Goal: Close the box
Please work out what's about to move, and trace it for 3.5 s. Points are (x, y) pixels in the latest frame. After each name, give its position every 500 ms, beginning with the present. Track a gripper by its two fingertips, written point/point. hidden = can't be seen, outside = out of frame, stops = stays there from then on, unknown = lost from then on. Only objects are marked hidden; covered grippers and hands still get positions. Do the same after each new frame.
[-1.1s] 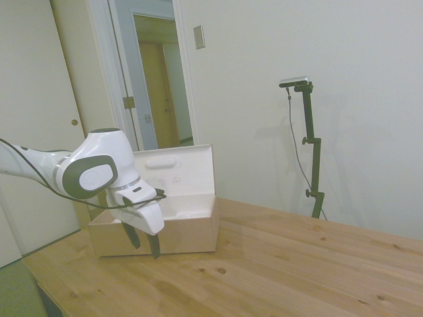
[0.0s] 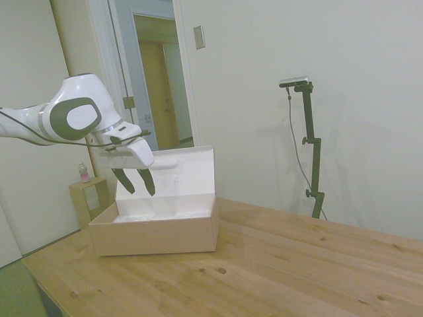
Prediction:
gripper: (152, 193)/(134, 191) (157, 162)/(140, 166) (154, 145)/(136, 151) (161, 137)/(144, 143) (168, 135)/(151, 141) (178, 143)/(162, 148) (182, 149)/(166, 154) (167, 161)/(151, 163)

